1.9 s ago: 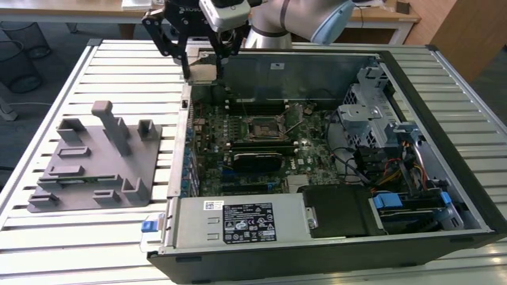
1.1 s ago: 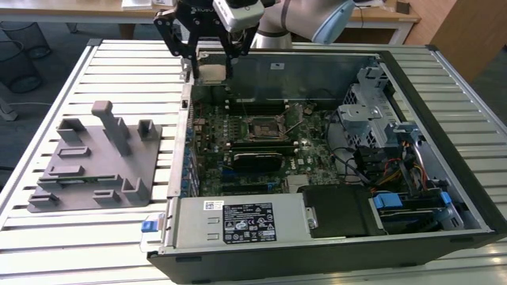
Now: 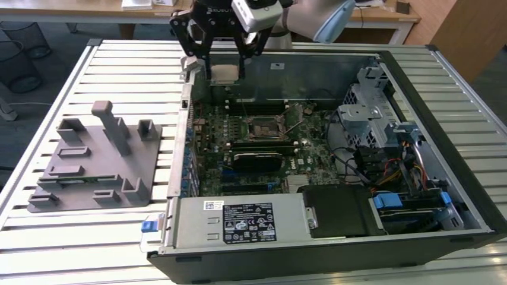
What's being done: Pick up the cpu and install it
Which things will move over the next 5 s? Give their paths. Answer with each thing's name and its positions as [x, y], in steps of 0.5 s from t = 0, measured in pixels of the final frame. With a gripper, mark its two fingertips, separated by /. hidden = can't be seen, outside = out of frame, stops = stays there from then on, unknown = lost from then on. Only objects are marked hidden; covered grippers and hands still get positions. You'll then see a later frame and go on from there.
square silver cpu: [224, 74] [232, 74] [240, 74] [248, 74] [256, 74] [265, 74] [272, 74] [276, 74] stops
gripper: [238, 82]/[212, 82] [246, 82]/[219, 82] [252, 82]/[226, 82] [259, 82]/[234, 82] [268, 81]/[242, 82] [277, 81]/[251, 82] [284, 81]/[259, 82] [287, 81]/[261, 82] stops

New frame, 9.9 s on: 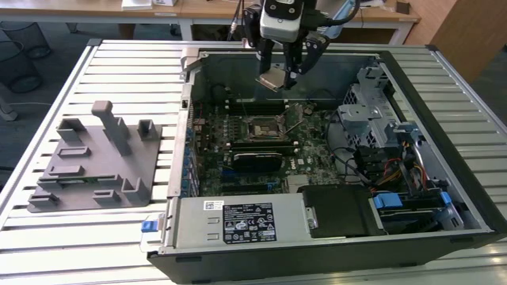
gripper: [285, 92]/[265, 80] [285, 93]/[266, 80] [284, 94]/[267, 80] [283, 95]/[268, 81] [282, 96]/[268, 81] [281, 96]/[269, 81] [280, 97]/[270, 82] stops

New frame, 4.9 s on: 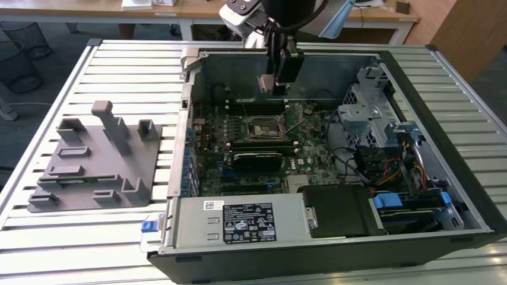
square silver cpu: [270, 83] [270, 85] [269, 87] [269, 89] [268, 92] [268, 95] [267, 97] [267, 99] [267, 100] stops
gripper: [277, 99]/[271, 83] [276, 99]/[271, 84] [275, 101]/[270, 86] [274, 104]/[270, 88] [274, 107]/[269, 91] [273, 110]/[269, 95] [272, 113]/[269, 98] [273, 115]/[269, 99] stops

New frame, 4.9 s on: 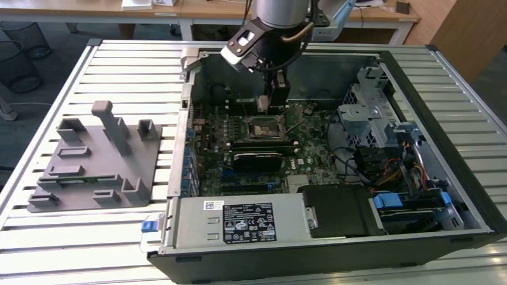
square silver cpu: [267, 103] [267, 105] [266, 108] [266, 110] [266, 111] [266, 112] [266, 113] [266, 114] stops
gripper: [271, 117]/[268, 102] [271, 120]/[268, 105] [271, 123]/[268, 108] [270, 126]/[267, 111] [270, 127]/[267, 113] [270, 127]/[267, 113] [270, 128]/[267, 114] stops

